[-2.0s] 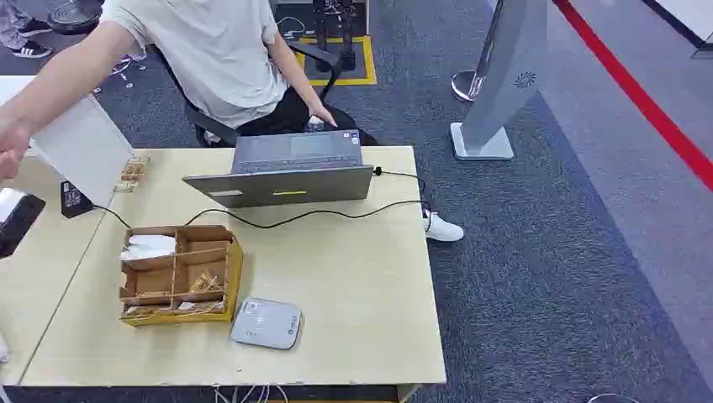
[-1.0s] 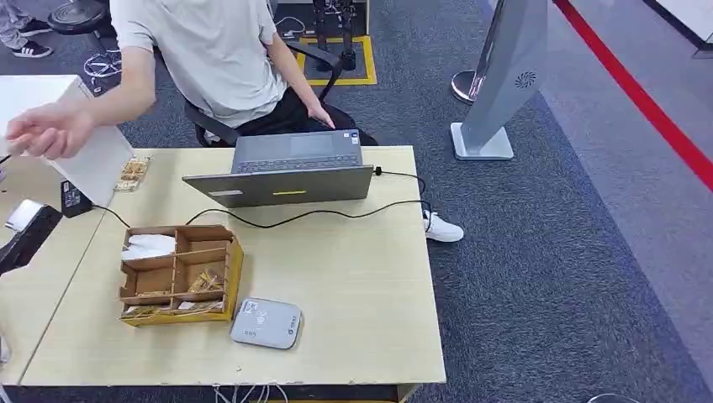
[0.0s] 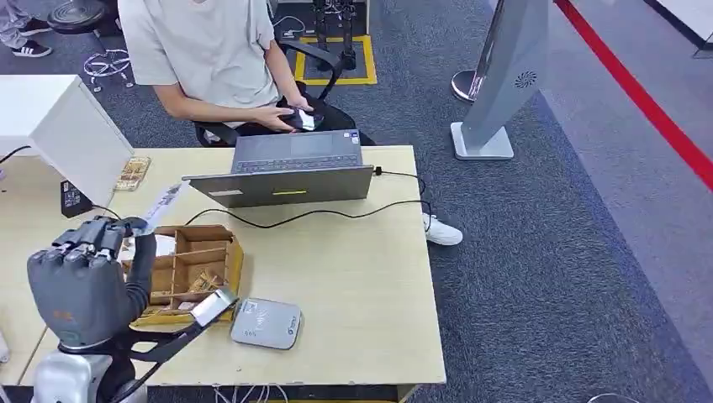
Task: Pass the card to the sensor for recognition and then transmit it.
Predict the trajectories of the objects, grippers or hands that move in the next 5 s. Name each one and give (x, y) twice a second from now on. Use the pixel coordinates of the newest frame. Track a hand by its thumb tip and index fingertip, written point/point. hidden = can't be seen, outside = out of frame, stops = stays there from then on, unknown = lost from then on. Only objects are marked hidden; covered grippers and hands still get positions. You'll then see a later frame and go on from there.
white printed card: (163, 207) (197, 250) (230, 292) (245, 308) (242, 310) (193, 239) (124, 196) (98, 180) (145, 179) (178, 178) (179, 178)
robot hand: (146, 233)/(141, 224) (187, 264)/(182, 254) (228, 295)/(224, 283) (242, 316)/(237, 304) (237, 314)/(234, 302) (177, 262)/(173, 253) (111, 216)/(104, 206) (85, 197)/(78, 186) (106, 213)/(78, 166) (142, 250)/(109, 180) (174, 315)/(162, 243)
human hand on the left: (292, 111)/(294, 129) (292, 117)/(290, 131) (292, 122)/(285, 133) (286, 128)/(284, 135) stops
human hand on the right: (294, 108)/(310, 111) (311, 116)/(329, 120) (328, 123)/(348, 129) (333, 125)/(353, 129) (269, 85)/(271, 106) (212, 110)/(207, 145) (128, 136)/(136, 166) (109, 156)/(114, 174) (157, 161)/(162, 170) (185, 152)/(191, 167) (253, 130)/(260, 137)

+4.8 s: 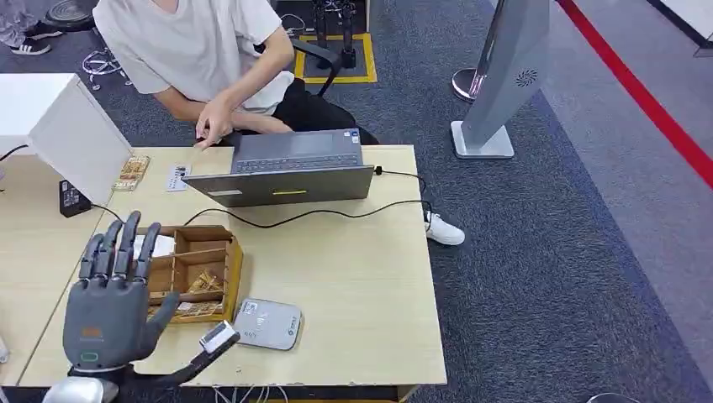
small beige card: (198, 306) (198, 306) (198, 306) (198, 306) (198, 306) (198, 306) (198, 306) (198, 306) (197, 303) (189, 290) (156, 244)
robot hand: (173, 296)/(156, 225) (175, 343)/(170, 269) (178, 344)/(174, 271) (191, 343)/(183, 273) (192, 337)/(180, 268) (194, 337)/(182, 271) (193, 327)/(183, 276) (192, 318)/(185, 281) (188, 310)/(184, 292) (179, 299)/(176, 284) (144, 255)/(140, 240)
human hand on the right: (198, 136)/(197, 151) (335, 120)/(355, 115) (339, 127)/(360, 131) (340, 128)/(362, 132) (319, 118)/(341, 115) (343, 129)/(367, 135) (342, 129)/(365, 133) (341, 128)/(363, 132) (345, 130)/(369, 135) (341, 127)/(357, 129) (272, 124)/(283, 127)

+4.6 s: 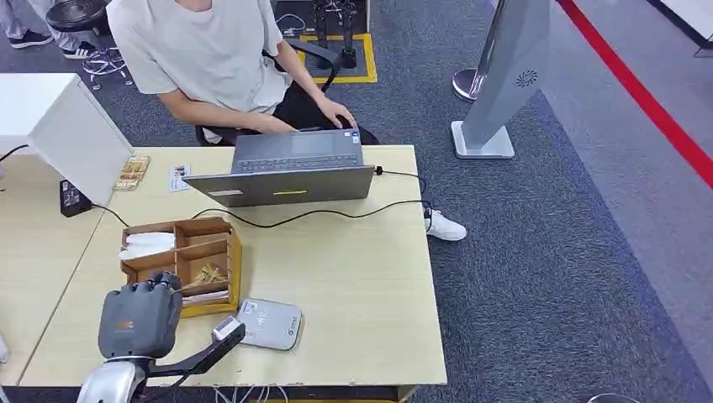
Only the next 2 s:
small beige card: (187, 287) (148, 234) (108, 180) (69, 127) (248, 95)
robot hand: (177, 296)/(174, 282) (135, 244)/(132, 230) (93, 192)/(90, 178) (51, 140)/(48, 127) (69, 167)/(23, 79)
human hand on the right: (340, 126)/(354, 127) (255, 124)/(265, 127) (170, 121)/(175, 126) (86, 119)/(86, 126) (247, 89)/(227, 93)

